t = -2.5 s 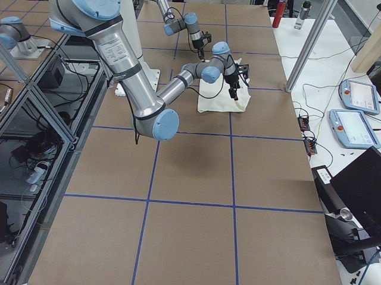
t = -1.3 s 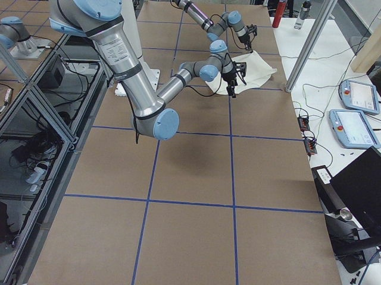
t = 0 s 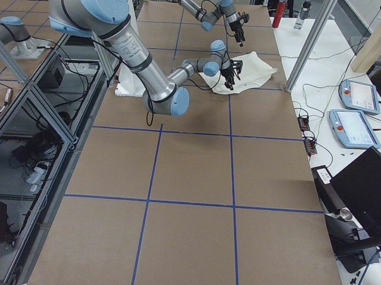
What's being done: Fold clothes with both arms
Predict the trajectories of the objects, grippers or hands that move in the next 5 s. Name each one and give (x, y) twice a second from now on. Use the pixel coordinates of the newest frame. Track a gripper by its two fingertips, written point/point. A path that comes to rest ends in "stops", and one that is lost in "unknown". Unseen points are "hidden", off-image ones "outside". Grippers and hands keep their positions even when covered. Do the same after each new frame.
cream white shirt: (240, 74) (240, 74) (240, 74) (235, 77) (231, 80) (227, 84) stops
robot's left gripper: (244, 42)/(242, 47) (244, 42)/(242, 47) (244, 42)/(242, 47) (244, 42)/(242, 47) (244, 42)/(242, 48) (244, 42)/(242, 48) (244, 43)/(241, 48) (238, 41)/(235, 46) (225, 36)/(223, 41) (222, 36)/(219, 41) (221, 37)/(219, 42)
robot's right gripper: (234, 84)/(233, 90) (232, 90)/(231, 93) (232, 91)/(231, 94) (231, 93)/(231, 93) (227, 92)/(227, 92) (206, 93)/(206, 93) (203, 95)/(202, 97) (204, 88)/(205, 98) (203, 83)/(204, 93) (196, 86)/(200, 91) (192, 88)/(195, 93)

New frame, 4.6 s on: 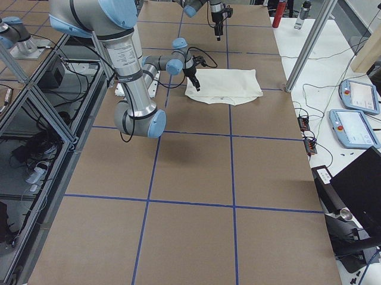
robot's left gripper: (222, 36)/(219, 41) (221, 37)/(219, 42) (221, 37)/(219, 42) (221, 37)/(219, 42) (221, 38)/(218, 43) (221, 38)/(218, 43) (220, 38)/(218, 43) (206, 49)/(208, 52) (198, 58)/(201, 59) (193, 65)/(196, 66) (188, 69)/(191, 70)
robot's right gripper: (195, 86)/(199, 91) (191, 89)/(194, 93) (189, 90)/(192, 93) (189, 92)/(190, 93) (188, 96)/(189, 96) (184, 97)/(184, 100) (189, 86)/(190, 96) (194, 78)/(192, 90) (199, 75)/(197, 88) stops

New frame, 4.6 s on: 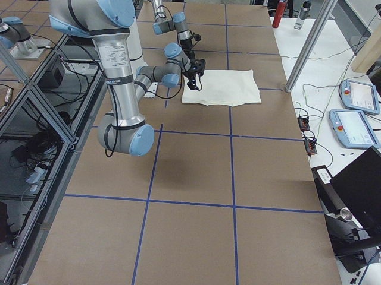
robot's left gripper: (192, 66)/(195, 67) (187, 70)/(190, 71) (186, 71)/(188, 72) (186, 71)/(188, 73) (186, 72)/(188, 73) stops
robot's right gripper: (200, 76)/(198, 89) (200, 76)/(198, 89) (200, 76)/(198, 89) (201, 77)/(198, 90) (201, 76)/(198, 90) (201, 76)/(198, 89) (201, 77)/(198, 90) (201, 82)/(197, 93) (193, 87)/(187, 96) (190, 92)/(184, 100) (191, 92)/(185, 100)

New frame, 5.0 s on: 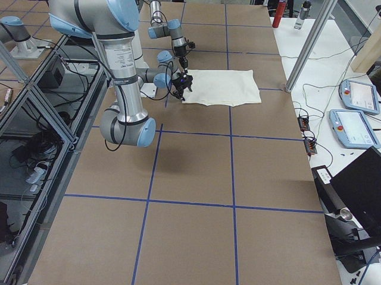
cream white shirt: (221, 87) (221, 87) (221, 87) (215, 85) (203, 80) (189, 78) (186, 80) (186, 84) (189, 84) (191, 85) (193, 85)
robot's left gripper: (187, 74)/(187, 74) (187, 74)/(187, 74) (187, 74)/(187, 74) (187, 72)/(187, 72) (181, 54)/(181, 54) (175, 37)/(175, 37) (178, 50)/(179, 50) (185, 53)/(185, 53) (193, 61)/(193, 61) (198, 64)/(198, 64) (199, 64)/(199, 64)
robot's right gripper: (191, 92)/(185, 100) (191, 93)/(186, 100) (190, 95)/(188, 97) (190, 92)/(190, 93) (182, 74)/(181, 75) (165, 62)/(165, 62) (171, 69)/(171, 70) (182, 77)/(182, 77) (192, 85)/(192, 85) (199, 90)/(199, 90) (201, 90)/(201, 91)

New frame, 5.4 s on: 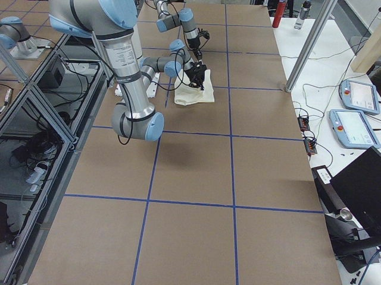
robot's left gripper: (201, 65)/(201, 65) (202, 66)/(202, 66) (201, 65)/(202, 67) (200, 57)/(202, 61) (200, 56)/(202, 60) (200, 56)/(201, 59) (199, 56)/(201, 59) (197, 61)/(197, 63) (195, 68)/(195, 68) (191, 70)/(190, 70) (194, 70)/(194, 69)
robot's right gripper: (203, 90)/(203, 90) (204, 91)/(204, 92) (205, 90)/(203, 94) (199, 81)/(193, 91) (192, 85)/(190, 95) (205, 92)/(203, 101) (226, 93)/(223, 101) (228, 84)/(224, 94) stops

